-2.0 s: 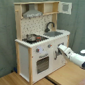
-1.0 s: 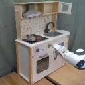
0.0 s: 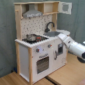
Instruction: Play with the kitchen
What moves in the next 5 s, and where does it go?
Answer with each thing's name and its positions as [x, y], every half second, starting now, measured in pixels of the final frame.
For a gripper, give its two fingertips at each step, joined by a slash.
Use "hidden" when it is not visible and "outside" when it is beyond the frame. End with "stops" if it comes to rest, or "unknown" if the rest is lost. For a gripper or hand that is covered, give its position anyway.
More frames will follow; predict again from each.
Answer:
gripper: [58, 36]/[62, 41] [63, 30]/[66, 36] [69, 24]/[72, 30] [75, 17]/[78, 24] [82, 11]/[84, 19] outside outside outside outside outside outside

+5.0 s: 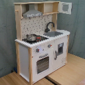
white toy microwave door: [65, 8] [65, 8] [65, 8] [65, 8] [65, 8] [65, 8] [65, 8] [64, 8] [62, 8] [60, 8] [58, 8]
gripper: outside outside outside outside/[84, 11] [84, 7]/[84, 7] [82, 7]/[82, 7] [78, 7]/[78, 7] [73, 7]/[73, 7] [68, 7]/[68, 7] [63, 8]/[63, 8] [59, 8]/[59, 8]

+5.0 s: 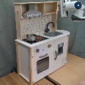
white toy microwave door: [58, 8] [55, 8] [53, 8] [52, 8] [51, 8] stops
gripper: [59, 8]/[59, 8] [55, 8]/[55, 8] [52, 8]/[52, 8] [50, 9]/[50, 9] [48, 7]/[48, 7] [48, 5]/[48, 9] [47, 3]/[48, 11] [47, 4]/[48, 13] [44, 9]/[47, 17] [43, 12]/[46, 20] [42, 16]/[46, 23]

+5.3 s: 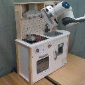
gripper: [41, 18]/[46, 25] [41, 21]/[46, 27] [40, 23]/[46, 28] [40, 25]/[46, 30] [39, 27]/[46, 31] [38, 28]/[45, 32] [36, 30]/[43, 33] [34, 31]/[41, 34] [32, 33]/[40, 36] [31, 33]/[38, 36] [31, 33]/[38, 36]

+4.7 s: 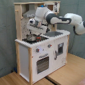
small steel pot: [31, 38] [31, 38] [31, 38] [31, 38] [31, 38] [32, 37] [33, 36] [34, 35] [38, 32] [42, 30] [45, 28]
gripper: [31, 34]/[38, 36] [31, 33]/[38, 35] [32, 32]/[39, 34] [34, 32]/[41, 33] [34, 35]/[41, 35] [32, 37]/[39, 38] [35, 39]/[35, 39] [40, 35]/[40, 35] [43, 32]/[43, 32] [47, 30]/[47, 30] [51, 27]/[51, 27]

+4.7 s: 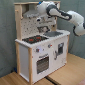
small steel pot: [43, 29] [45, 27] [48, 25] [48, 25] [46, 27] [43, 29] [41, 29] [41, 30] [42, 30] [43, 30] [44, 30]
gripper: [48, 29]/[48, 29] [52, 26]/[52, 26] [53, 25]/[53, 25] [53, 25]/[53, 25] [51, 27]/[51, 27] [48, 29]/[48, 29] [46, 31]/[46, 31] [45, 31]/[45, 31] [46, 31]/[46, 31] [47, 31]/[47, 31] [49, 32]/[49, 32]

